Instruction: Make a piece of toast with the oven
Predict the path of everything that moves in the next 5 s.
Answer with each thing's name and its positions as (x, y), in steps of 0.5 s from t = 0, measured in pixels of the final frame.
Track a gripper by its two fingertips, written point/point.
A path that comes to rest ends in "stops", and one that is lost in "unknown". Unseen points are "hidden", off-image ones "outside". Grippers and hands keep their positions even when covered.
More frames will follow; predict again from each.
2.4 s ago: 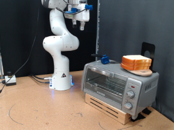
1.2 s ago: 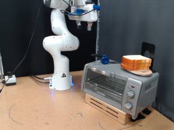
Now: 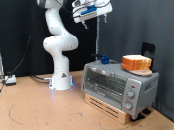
glass oven door with gray handle: (104, 85) (104, 85) (104, 85) (104, 85) (104, 85) (104, 85) (104, 85) (102, 86) (100, 87) (98, 89) (97, 91)
gripper: (89, 28)/(103, 23) (87, 34)/(100, 29) (89, 36)/(99, 29) (92, 47)/(103, 40) (92, 56)/(102, 49) (90, 60)/(100, 53) (85, 70)/(96, 64) (84, 75)/(95, 69) (77, 77)/(89, 72) (70, 81)/(83, 76) (67, 85)/(81, 80)

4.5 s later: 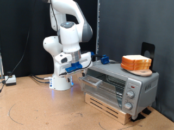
glass oven door with gray handle: (98, 89) (97, 91) (96, 93) (95, 95) (94, 98) (92, 101) (91, 105) (91, 108) stops
gripper: (70, 81)/(83, 76) (67, 85)/(81, 80) (66, 89)/(80, 84) (66, 93)/(80, 89) (64, 98)/(78, 94) (61, 103)/(76, 99) (57, 110)/(73, 107) (55, 116)/(70, 113) (51, 112)/(66, 109) (58, 107)/(73, 100) (69, 93)/(80, 82)

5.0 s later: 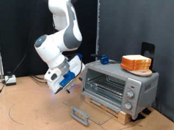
gripper: (69, 93)/(80, 82) (73, 79)/(83, 67) (85, 71)/(92, 58) (96, 56)/(96, 44) (100, 48)/(100, 36) (106, 37)/(100, 31) (107, 29)/(103, 24) (103, 26)/(101, 21) (104, 34)/(100, 32) (101, 41)/(98, 37) (100, 43)/(97, 40)

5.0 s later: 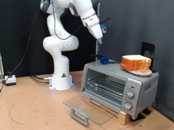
black-handled fork with blue grip block: (105, 59) (105, 59) (105, 59) (105, 59) (105, 59) (105, 59) (105, 59) (106, 59) (106, 57) (105, 53) (100, 50)
gripper: (100, 43)/(97, 40) (101, 53)/(97, 50) (105, 57)/(99, 53) (107, 58)/(102, 55) (107, 60)/(103, 56) (107, 62)/(103, 57) (107, 61)/(103, 58) (105, 61)/(103, 59) (106, 59)/(104, 57) (106, 52)/(104, 50) (100, 53)/(99, 51)

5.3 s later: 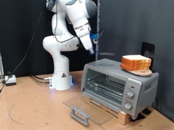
black-handled fork with blue grip block: (94, 50) (83, 48) (83, 50) (86, 56) (90, 59) (94, 59) (98, 60) (101, 59) (104, 59) stops
gripper: (93, 52)/(93, 50) (82, 51)/(82, 49) (82, 52)/(82, 50) (84, 59)/(85, 57) (87, 61)/(86, 59) (93, 61)/(92, 58) (98, 63)/(96, 60) (102, 62)/(100, 59) (103, 62)/(101, 59) (102, 62)/(100, 60) (103, 61)/(101, 59)

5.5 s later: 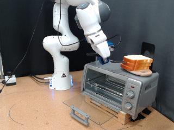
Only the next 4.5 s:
black-handled fork with blue grip block: (105, 59) (108, 58) (110, 57) (113, 57) (118, 57) (121, 57) (122, 56) (116, 54) (106, 54) (101, 54)
slice of white bread: (138, 59) (138, 58) (138, 58) (138, 58) (138, 58) (139, 57) (140, 54) (134, 51) (125, 51) (120, 51)
gripper: (105, 61)/(103, 59) (108, 59)/(105, 58) (110, 59)/(107, 57) (112, 59)/(110, 57) (117, 59)/(114, 57) (121, 60)/(119, 57) (122, 58)/(120, 56) (115, 56)/(114, 53) (108, 56)/(106, 54) (93, 56)/(92, 54)

